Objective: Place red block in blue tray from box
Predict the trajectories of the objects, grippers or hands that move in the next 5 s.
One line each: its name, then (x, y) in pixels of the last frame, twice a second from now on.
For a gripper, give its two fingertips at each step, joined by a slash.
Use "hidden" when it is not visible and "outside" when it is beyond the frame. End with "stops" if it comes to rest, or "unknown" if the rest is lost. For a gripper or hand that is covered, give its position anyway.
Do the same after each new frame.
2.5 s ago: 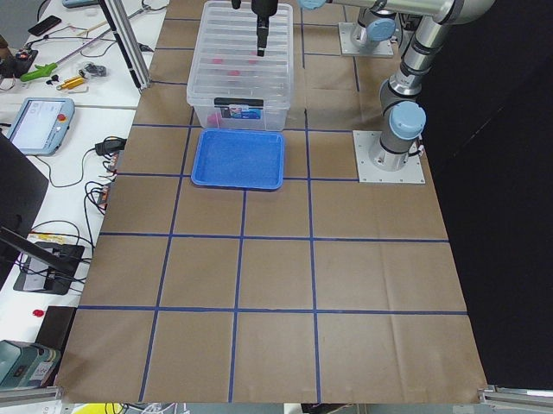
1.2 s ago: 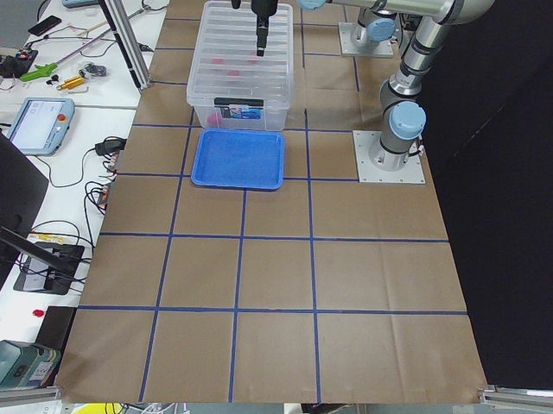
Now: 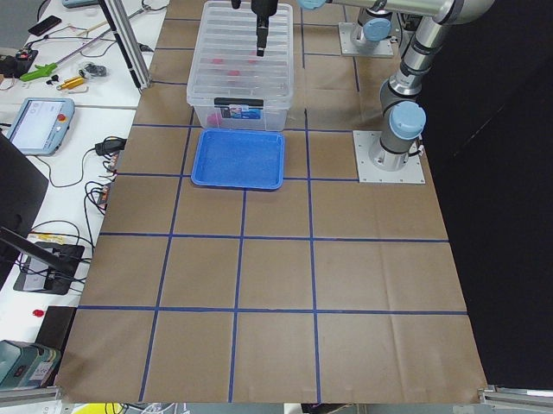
clear plastic box lid: (245, 48) (245, 47) (245, 47) (245, 46) (245, 41) (246, 37) (246, 31) (247, 23) (247, 16) stops
robot's left gripper: (260, 58)/(260, 42) (260, 58)/(260, 42) (260, 58)/(260, 42) (260, 58)/(260, 42) (260, 58)/(260, 42) (260, 58)/(260, 42) (256, 60)/(265, 45) (254, 72)/(274, 64) (247, 82)/(270, 80) (243, 94)/(263, 93) (239, 105)/(258, 105)
robot's right gripper: outside outside (254, 11)/(255, 0) (256, 13)/(257, 2) (256, 9)/outside (256, 4)/outside outside outside outside outside outside

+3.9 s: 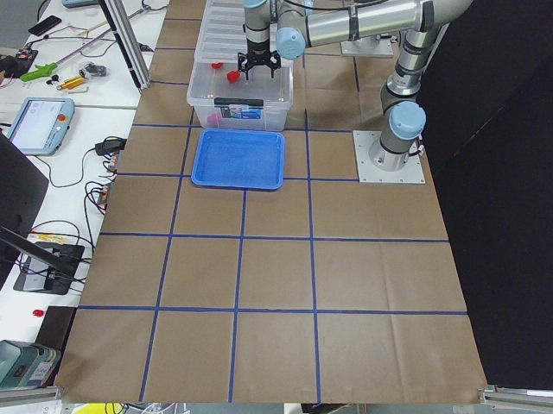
red block: hidden hidden hidden hidden (247, 100) (250, 92) (249, 114) (249, 138) (248, 151) (248, 157) (247, 160)
robot's left gripper: (249, 80)/(272, 77) (244, 89)/(265, 89) (239, 103)/(259, 103) (239, 107)/(256, 108) (243, 107)/(251, 107) (246, 91)/(254, 91) (244, 96)/(253, 96) (246, 133)/(255, 132) (245, 155)/(254, 155) (241, 158)/(253, 159) (238, 133)/(262, 132)

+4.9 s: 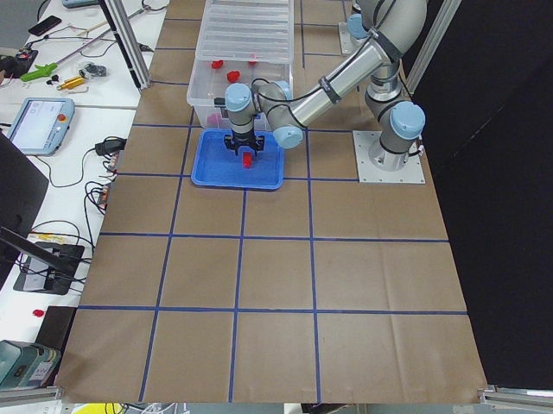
clear plastic box lid: (247, 16) (247, 16) (247, 16) (247, 16) (247, 19) (246, 27) (245, 34) (245, 42) (244, 47) stops
robot's left gripper: (237, 143)/(260, 142) (248, 98)/(272, 91) (259, 70)/(279, 57) (260, 65)/(266, 48) (275, 68)/(273, 51) stops
robot's right gripper: outside outside outside outside outside outside outside (260, 6)/outside (259, 10)/outside (254, 0)/outside outside

